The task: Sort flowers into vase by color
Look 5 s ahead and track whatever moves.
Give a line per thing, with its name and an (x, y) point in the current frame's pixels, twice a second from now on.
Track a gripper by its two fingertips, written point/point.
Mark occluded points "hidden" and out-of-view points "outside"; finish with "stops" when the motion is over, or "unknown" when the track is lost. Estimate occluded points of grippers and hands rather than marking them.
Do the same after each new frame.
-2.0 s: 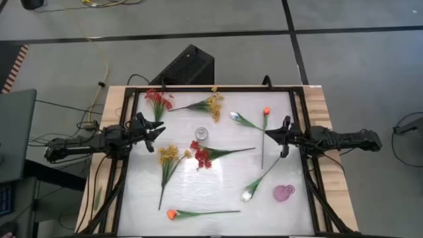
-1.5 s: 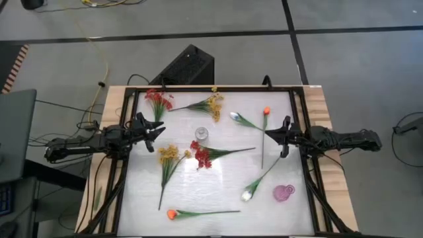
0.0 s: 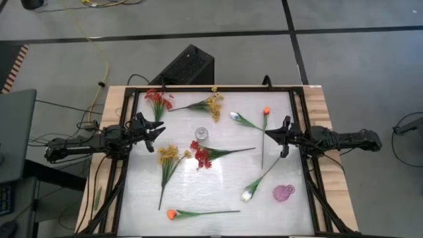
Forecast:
red flower bunch: (215, 153) (215, 153) (215, 153) (215, 153) (215, 153) (215, 153) (215, 153) (224, 156) (233, 159) (284, 165) (282, 184)
robot's left gripper: (164, 124)/(166, 128) (164, 124)/(166, 127) (165, 123)/(165, 124) (166, 110)/(167, 113) (173, 124)/(175, 128) (170, 124)/(172, 128) (171, 124)/(173, 129) (172, 138)/(173, 143) (170, 138)/(172, 143) (171, 135)/(172, 140) (171, 134)/(173, 139)
robot's right gripper: (265, 133)/(265, 132) (265, 133)/(265, 132) (265, 131)/(265, 130) (277, 112)/(277, 111) (240, 129)/(241, 127) (230, 151)/(230, 145) (230, 156)/(229, 148) (232, 160)/(232, 159) (249, 166)/(249, 165) (285, 178)/(285, 177) (284, 189)/(284, 189)

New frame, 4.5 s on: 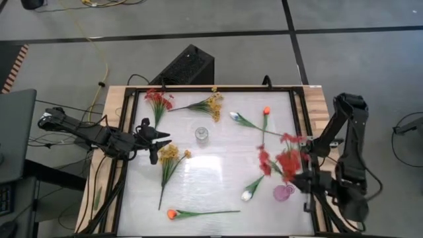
red flower bunch: (284, 165) (282, 184) (284, 186) (285, 185) (280, 184) (272, 184) (270, 184) (270, 183) (270, 180) stops
robot's right gripper: (285, 178)/(285, 177) (284, 189)/(284, 189) (287, 190)/(287, 189) (288, 188)/(288, 187) (286, 189)/(286, 188) (286, 194)/(286, 185) (290, 203)/(288, 190) (289, 192)/(288, 181) (284, 187)/(285, 176) (282, 189)/(282, 177) (276, 187)/(276, 180)

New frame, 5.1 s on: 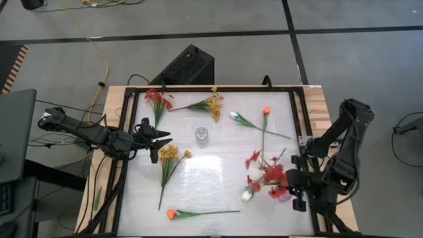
red flower bunch: (273, 178) (293, 177) stops
red flower bunch: (158, 110) (158, 110) (158, 110) (158, 110) (158, 110) (158, 110) (158, 109) (159, 109) (159, 108) (166, 104) (173, 99)
robot's left gripper: (171, 134)/(173, 139) (171, 134)/(173, 139) (171, 134)/(173, 139) (171, 134)/(173, 139) (169, 129)/(172, 133) (169, 120)/(172, 123) (155, 117)/(158, 120) (156, 119)/(160, 121) (157, 121)/(161, 124) (162, 116)/(162, 116) (176, 112)/(176, 112)
robot's right gripper: (277, 187)/(277, 183) (287, 185)/(287, 184) (286, 186)/(286, 183) (292, 196)/(293, 183) (308, 200)/(311, 188) (316, 195)/(320, 184) (292, 147)/(293, 132) (276, 140)/(282, 127) (276, 141)/(281, 128) (272, 144)/(278, 130) (242, 151)/(246, 136)

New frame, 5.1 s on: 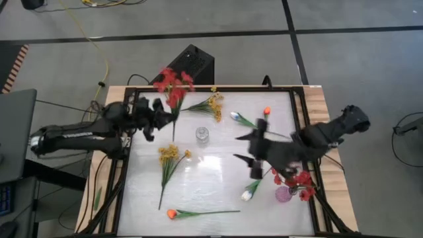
red flower bunch: (174, 98) (182, 107) (189, 116) (197, 125) (223, 128) (282, 125) (290, 138) (296, 152) (304, 162) (314, 179) (318, 183)
robot's left gripper: (178, 118)/(178, 118) (194, 144)/(194, 144) (195, 141)/(195, 141) (196, 136)/(196, 139) (192, 137)/(190, 145) (192, 133)/(191, 141) stops
robot's right gripper: (232, 153)/(234, 137) (198, 150)/(198, 134) (193, 147)/(194, 131) (193, 139)/(194, 130) (223, 139)/(223, 137) (283, 131)/(283, 130) (294, 153)/(294, 152) (294, 145)/(294, 145) (295, 150)/(295, 149) (310, 191)/(309, 190) (317, 195)/(317, 194)

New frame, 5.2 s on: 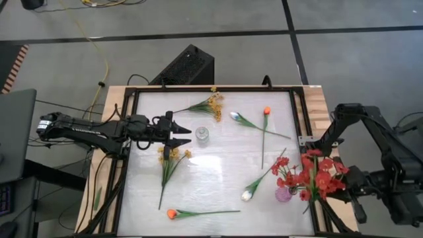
red flower bunch: (318, 180) (317, 165) (312, 153) (303, 148) (300, 149) (302, 156) (305, 165) (305, 167) (305, 164) (303, 165) (298, 168)
robot's right gripper: (316, 193)/(316, 192) (319, 177)/(319, 176) (318, 164)/(318, 163) (302, 157)/(302, 156) (301, 160)/(301, 159) (304, 169)/(303, 169) (301, 173)/(301, 172) (301, 175)/(301, 174) (301, 171)/(301, 170) (298, 173)/(298, 172) (296, 174)/(296, 173)

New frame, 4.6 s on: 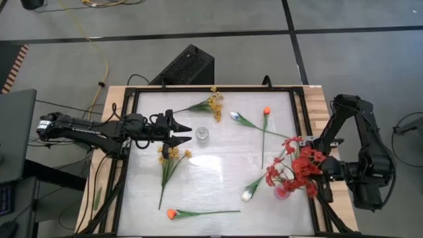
robot's left gripper: (192, 130)/(192, 137) (192, 130)/(192, 138) (192, 130)/(192, 138) (192, 130)/(192, 138) (191, 134)/(191, 141) (190, 136)/(190, 144) (189, 138)/(189, 146) (188, 145)/(188, 152) stops
robot's right gripper: (297, 173)/(297, 172) (296, 176)/(296, 174) (301, 179)/(301, 174) (315, 185)/(317, 179) (315, 181)/(312, 176) (284, 131)/(285, 124) (270, 143)/(270, 143) (271, 158)/(271, 158) (270, 144)/(270, 143) (275, 100)/(276, 100) (266, 117)/(269, 115)

